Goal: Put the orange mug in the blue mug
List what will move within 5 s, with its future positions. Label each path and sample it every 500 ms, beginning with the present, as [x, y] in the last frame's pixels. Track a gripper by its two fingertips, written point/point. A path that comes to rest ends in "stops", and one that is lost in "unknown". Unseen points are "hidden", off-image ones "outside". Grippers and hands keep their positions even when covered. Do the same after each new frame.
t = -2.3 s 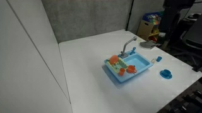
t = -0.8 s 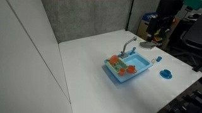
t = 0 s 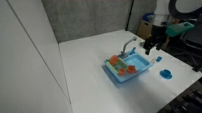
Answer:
gripper: [158, 50]/[148, 54] [154, 55]/[144, 58] [154, 55]/[144, 59] [150, 59]/[141, 62] [147, 61]/[138, 65] [143, 63]/[135, 66] [142, 63]/[133, 67] [140, 64]/[132, 68] [140, 65]/[132, 68] [137, 66]/[132, 69] [134, 68]/[134, 68]

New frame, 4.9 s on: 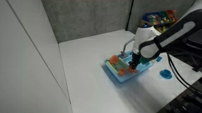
orange mug: [132, 69] [134, 67] [141, 64] [150, 62] [157, 62] [163, 62] [163, 62] [165, 62] [167, 65] [170, 68] [170, 69]
gripper: [135, 68]/[133, 69] [136, 66]/[135, 66] [144, 63]/[143, 64] [154, 62]/[154, 62] [163, 62]/[163, 62] [166, 63]/[165, 63] [166, 62]/[165, 62] [168, 63]/[167, 63] [170, 65]/[169, 65] [173, 69]/[172, 69] [175, 71]/[175, 71]

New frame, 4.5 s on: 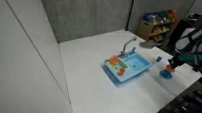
gripper: [173, 69]/[173, 69] [175, 71]/[175, 71] [173, 71]/[172, 71] [173, 72]/[171, 72] [177, 71]/[169, 71] [179, 65]/[168, 65] [178, 60]/[167, 60] [186, 53]/[173, 54] [192, 49]/[178, 51] [193, 49]/[179, 51] [190, 45]/[177, 47]

